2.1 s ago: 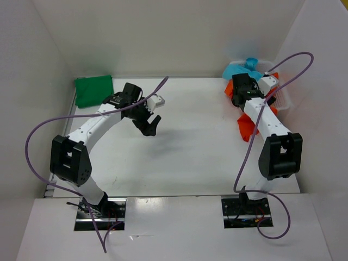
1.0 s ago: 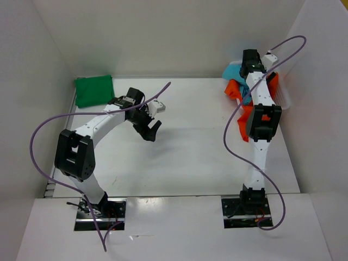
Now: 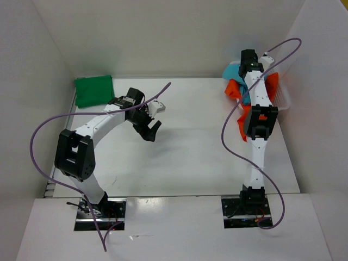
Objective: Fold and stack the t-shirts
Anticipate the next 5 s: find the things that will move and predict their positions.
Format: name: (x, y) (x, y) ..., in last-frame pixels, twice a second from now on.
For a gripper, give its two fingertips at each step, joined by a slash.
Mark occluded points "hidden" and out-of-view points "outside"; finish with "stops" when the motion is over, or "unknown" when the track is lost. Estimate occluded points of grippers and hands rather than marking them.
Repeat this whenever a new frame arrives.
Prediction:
turquoise t-shirt: (245, 77) (241, 72) (195, 76) (169, 172) (164, 191) (165, 187) (168, 165) (170, 150) (170, 149) (169, 148) (168, 137)
robot's left gripper: (146, 129)/(155, 140) (142, 124)/(152, 136) (112, 111)/(125, 118) (102, 107)/(117, 114) (95, 111)/(111, 118) (93, 114)/(110, 121) (94, 116)/(110, 123) (122, 140)/(131, 155) (144, 155)/(148, 172) (147, 160)/(148, 163) (130, 118)/(130, 118)
robot's right gripper: (254, 84)/(254, 84) (240, 51)/(240, 51) (223, 22)/(223, 22) (177, 100)/(196, 99) (153, 185)/(166, 171) (167, 179)/(167, 179) (149, 126)/(165, 116) (177, 160)/(194, 154) (182, 173)/(199, 172) (188, 175)/(188, 175) (188, 124)/(188, 124)

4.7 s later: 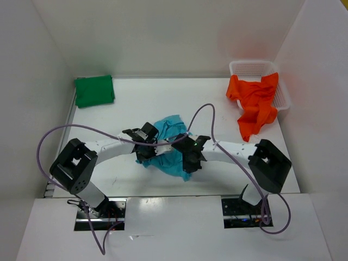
turquoise t-shirt: (169, 147) (168, 131) (166, 124) (168, 124) (162, 131) (162, 132) (163, 132) (163, 131) (163, 126) (161, 92) (164, 115)
robot's left gripper: (146, 159)/(146, 159) (117, 98)/(117, 98) (83, 87)/(83, 87) (90, 80)/(90, 80) (110, 143)/(115, 159) (130, 101)/(140, 112) (145, 97)/(156, 104) (149, 105)/(157, 109) (148, 100)/(148, 100) (99, 41)/(99, 41) (112, 131)/(112, 131)
robot's right gripper: (188, 171)/(188, 171) (202, 107)/(202, 107) (234, 98)/(234, 98) (224, 79)/(224, 79) (208, 133)/(208, 133) (206, 139)/(206, 139) (204, 141)/(204, 141) (204, 136)/(204, 136) (207, 111)/(207, 111) (228, 71)/(228, 71) (214, 139)/(214, 139)

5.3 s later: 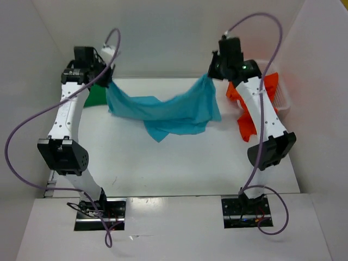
turquoise t-shirt: (168, 110) (161, 81) (163, 123) (159, 72) (162, 100) (163, 130) (160, 118) (159, 107) (158, 130) (156, 135) (155, 135)
robot's left gripper: (111, 81)/(111, 81) (93, 49)/(93, 49) (111, 138)/(111, 138) (91, 42)/(91, 42) (105, 97)/(105, 97) (107, 148)/(107, 148) (101, 144)/(101, 144) (88, 70)/(88, 70) (103, 142)/(103, 142) (100, 152)/(100, 152) (97, 150)/(97, 150)
robot's right gripper: (211, 75)/(211, 75) (228, 57)/(228, 57) (203, 153)/(203, 153) (229, 43)/(229, 43) (221, 108)/(221, 108) (200, 156)/(200, 156) (204, 131)/(204, 131) (216, 73)/(216, 73) (211, 148)/(211, 148) (208, 150)/(208, 150) (207, 133)/(207, 133)

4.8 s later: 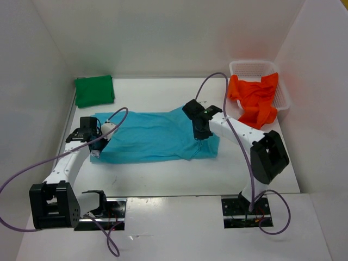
turquoise t-shirt: (156, 136) (154, 134) (154, 134) (154, 134) (154, 134) (153, 135) (152, 141) stops
robot's left gripper: (97, 152)/(97, 152) (98, 147)/(98, 147) (96, 138)/(100, 140) (81, 142)/(96, 148) (87, 152)/(100, 157) (94, 155)/(94, 155) (91, 155)/(91, 155) (77, 122)/(92, 132) (174, 142)/(170, 159) (184, 158)/(181, 168) (185, 160)/(183, 166)
robot's right gripper: (203, 138)/(203, 138) (204, 125)/(204, 125) (195, 119)/(205, 118) (206, 132)/(221, 135) (210, 140)/(220, 146) (215, 149)/(215, 149) (219, 154)/(221, 155) (218, 153)/(230, 161) (215, 153)/(226, 164) stops

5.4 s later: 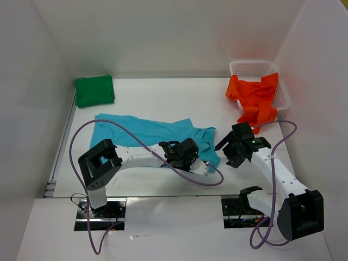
robot's left gripper: (185, 159)/(183, 165) (181, 157)/(180, 161) (182, 159)/(182, 159) (177, 148)/(177, 148) (172, 146)/(172, 146) (166, 140)/(169, 145) (148, 131)/(153, 136) (115, 126)/(123, 128) (108, 130)/(117, 131) stops
robot's right gripper: (216, 150)/(226, 162) (215, 150)/(226, 162) (215, 151)/(226, 163) (215, 151)/(226, 163) (215, 152)/(225, 163) (203, 149)/(214, 155) (192, 153)/(192, 153) (186, 154)/(186, 154) (185, 149)/(185, 149) (185, 137)/(185, 137) (186, 138)/(186, 138)

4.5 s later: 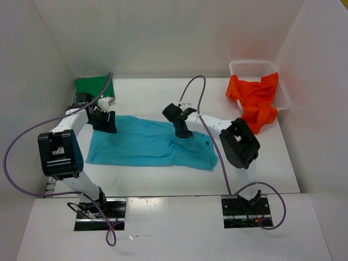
robot's left gripper: (108, 130)/(117, 132) (107, 132)/(116, 134) (106, 134)/(115, 136) (105, 137)/(115, 138) (105, 138)/(115, 140) (105, 139)/(115, 141) (154, 123)/(160, 132) (169, 133)/(175, 143) (169, 138)/(173, 144) (172, 141)/(172, 141) (172, 141)/(172, 141)
robot's right gripper: (185, 137)/(185, 137) (186, 138)/(186, 138) (182, 150)/(182, 150) (185, 149)/(185, 149) (186, 140)/(186, 140) (186, 122)/(186, 122) (193, 131)/(203, 132) (195, 139)/(204, 141) (194, 140)/(203, 142) (198, 142)/(198, 142) (196, 128)/(196, 128)

